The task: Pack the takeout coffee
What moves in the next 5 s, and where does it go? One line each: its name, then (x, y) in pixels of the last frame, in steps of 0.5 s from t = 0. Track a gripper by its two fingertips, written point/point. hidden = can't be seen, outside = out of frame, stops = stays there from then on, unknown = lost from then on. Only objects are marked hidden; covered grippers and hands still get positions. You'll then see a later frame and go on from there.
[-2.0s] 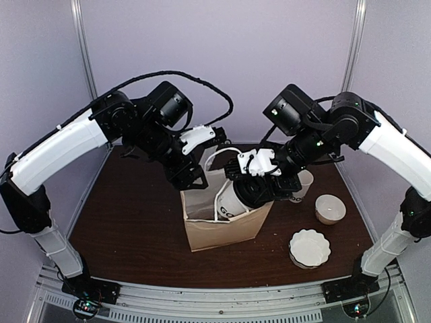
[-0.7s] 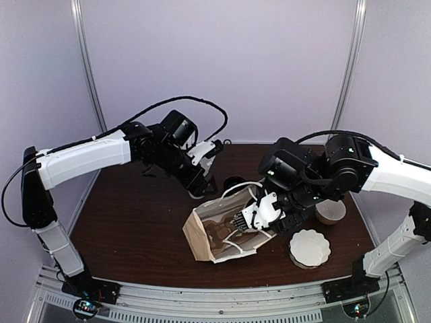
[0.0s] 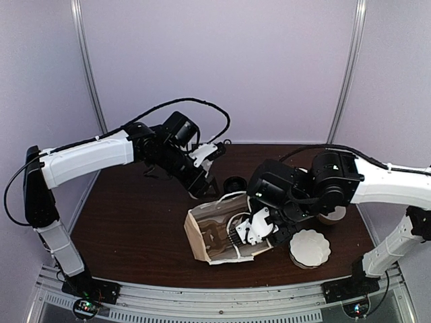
brown paper bag with white handles: (228, 229) (229, 233) (234, 242) (233, 238) (234, 235) (234, 229) (233, 224) (233, 221) (233, 219) stops
white coffee cup with black lid: (259, 217) (260, 222) (261, 232) (250, 229) (249, 229) hidden hidden hidden hidden hidden hidden
robot's left gripper: (206, 183)/(218, 196) (214, 186)/(226, 199) (214, 197)/(224, 211) (217, 196)/(226, 210) (213, 197)/(223, 212) (199, 182)/(210, 196) (196, 181)/(207, 196) (191, 177)/(202, 191) (184, 163)/(193, 179) (193, 166)/(200, 181) (196, 172)/(203, 184)
robot's right gripper: (266, 235)/(254, 211) (272, 239)/(256, 216) (274, 241)/(258, 220) (262, 236)/(247, 215) (260, 236)/(246, 215) (261, 246)/(247, 225) (258, 239)/(245, 219) (256, 239)/(245, 220) (254, 238)/(245, 219) stops

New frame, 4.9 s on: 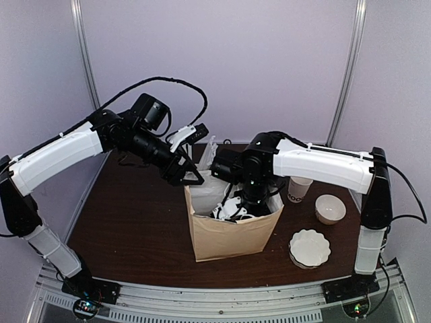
brown paper bag with white handles: (232, 217) (231, 216) (235, 211) (238, 206) (242, 202) (245, 202) (244, 206) (231, 215) (221, 211) (221, 216) (220, 223)
white coffee cup with black lid: hidden hidden hidden hidden (255, 213) hidden hidden (246, 223) (236, 223) (234, 227) (232, 231)
brown cardboard cup carrier: hidden hidden hidden hidden (244, 216) (248, 219) (251, 222) (236, 230) (225, 228) (222, 229) (220, 229)
robot's left gripper: (196, 170)/(203, 183) (197, 170)/(204, 182) (198, 171)/(204, 183) (197, 172)/(203, 184) (203, 178)/(205, 182) (210, 173)/(210, 173) (205, 176)/(205, 176) (197, 185)/(197, 185) (188, 186)/(188, 186) (186, 185)/(187, 187) (188, 200)/(190, 212)
robot's right gripper: (252, 237)/(244, 218) (251, 236)/(243, 217) (248, 236)/(240, 210) (246, 225)/(239, 195) (245, 225)/(236, 194) (248, 213)/(236, 179) (253, 215)/(237, 186) (235, 211)/(224, 187) (241, 167)/(235, 132) (283, 152)/(286, 124) (284, 152)/(288, 126)

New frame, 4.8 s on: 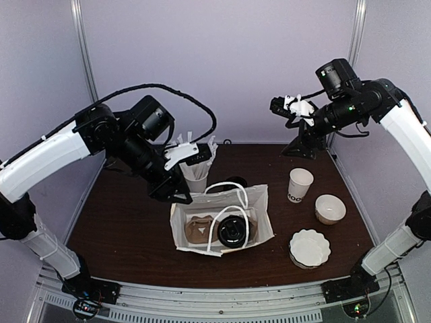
brown paper bag with white handles: (221, 219) (217, 229) (216, 233) (223, 239) (226, 243) (223, 234) (223, 216) (227, 218) (234, 255) (235, 260) (229, 247)
white coffee cup with black lid: (233, 229) (231, 235) (232, 238) (237, 249) (240, 255) hidden hidden (237, 225) (241, 249) (242, 252) (241, 246)
brown cardboard cup carrier: (220, 229) (221, 229) (222, 230) (225, 249) (226, 258) hidden hidden (224, 225) (230, 242) hidden (232, 238)
robot's left gripper: (188, 193)/(191, 203) (186, 201)/(188, 215) (195, 203)/(196, 209) (199, 206)/(199, 206) (203, 222)/(203, 222) (203, 204)/(203, 204) (204, 192)/(204, 192) (202, 191)/(202, 191) (210, 225)/(213, 241) (216, 229)/(219, 246) (215, 214)/(218, 221)
robot's right gripper: (284, 153)/(288, 126) (285, 153)/(289, 127) (284, 155)/(289, 130) (285, 160)/(289, 135) (286, 165)/(289, 141) (285, 169)/(288, 145) (286, 166)/(286, 143) (284, 171)/(282, 147) (294, 183)/(292, 156) (296, 186)/(294, 159) (294, 199)/(282, 176)

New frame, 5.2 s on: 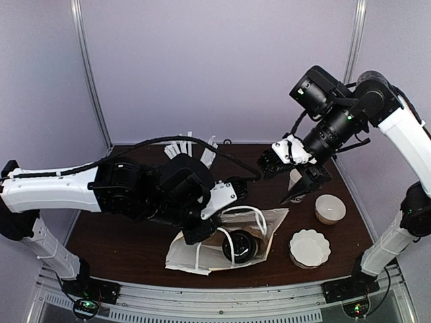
brown paper bag with white handles: (226, 241) (236, 226) (230, 230) (231, 241) (232, 245) (231, 241) (229, 238) (226, 236) (225, 235) (225, 234) (228, 235)
white coffee cup with black lid: (240, 244) (254, 238) (245, 238) (243, 241) hidden hidden hidden hidden hidden hidden hidden
brown cardboard cup carrier: (232, 238) (239, 244) (229, 243) (225, 244) (224, 241) (221, 235) (220, 230) stops
robot's left gripper: (219, 220)/(220, 224) (219, 212)/(219, 212) (210, 215)/(210, 215) (209, 211)/(217, 225) (209, 209)/(219, 226) (210, 206)/(219, 222) (211, 213)/(215, 220) (207, 215)/(210, 219) (206, 215)/(209, 220) (214, 214)/(217, 219) (216, 215)/(219, 220)
robot's right gripper: (282, 202)/(267, 180) (284, 233)/(267, 215) (268, 228)/(260, 219) (259, 236)/(248, 227) (265, 248)/(237, 229) (258, 248)/(232, 227) (253, 245)/(229, 224) (249, 244)/(227, 224) (247, 238)/(231, 223) (247, 235)/(233, 221) (255, 244)/(231, 222)

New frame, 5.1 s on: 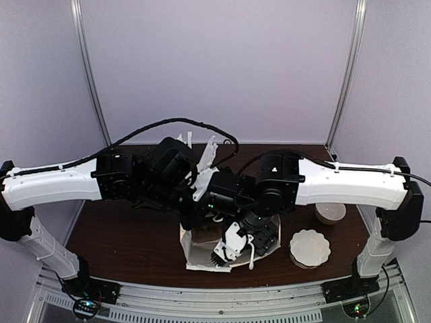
brown paper bag with white handles: (229, 235) (228, 232) (226, 229) (226, 231) (225, 230) (222, 221) (219, 217) (221, 218) (227, 215) (225, 209) (225, 207)
white coffee cup with black lid: hidden hidden hidden (244, 234) (244, 233) (243, 227) (240, 224) (241, 224) hidden (238, 224) hidden
robot's left gripper: (216, 215)/(219, 220) (209, 215)/(212, 219) (204, 218)/(207, 221) (215, 210)/(218, 215) (214, 211)/(216, 215) (207, 211)/(211, 215) (200, 205)/(209, 216) (197, 201)/(206, 214) (206, 182)/(216, 197) (194, 176)/(202, 193) (211, 199)/(214, 207)
robot's right gripper: (256, 246)/(231, 223) (254, 243)/(229, 221) (248, 233)/(235, 220) (246, 235)/(233, 223) (244, 239)/(229, 221) (237, 232)/(225, 217) (236, 228)/(227, 215) (238, 219)/(234, 214) (258, 232)/(252, 224) (260, 224)/(247, 207) (262, 226)/(247, 207)

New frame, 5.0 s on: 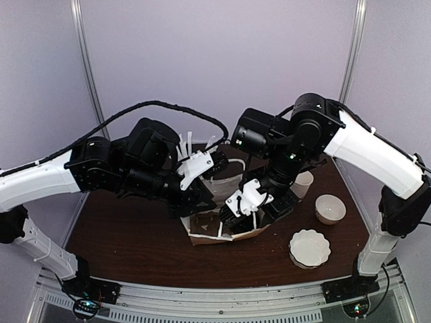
white coffee cup with black lid: hidden hidden hidden hidden hidden hidden (240, 185) (223, 175) (193, 188) (163, 201) (147, 208)
robot's left gripper: (211, 199)/(214, 207) (223, 203)/(227, 213) (238, 193)/(244, 211) (243, 199)/(247, 226) (243, 203)/(245, 225) (240, 197)/(243, 218) (236, 167)/(240, 188) (213, 124)/(221, 143) (121, 106)/(137, 119) (127, 190)/(144, 197) (138, 196)/(157, 201)
robot's right gripper: (262, 226)/(247, 207) (266, 243)/(242, 218) (267, 246)/(241, 222) (267, 249)/(241, 224) (266, 248)/(240, 223) (275, 180)/(254, 135) (292, 195)/(281, 165) (285, 192)/(274, 162) (284, 191)/(274, 160) (282, 190)/(273, 160) (274, 187)/(266, 157)

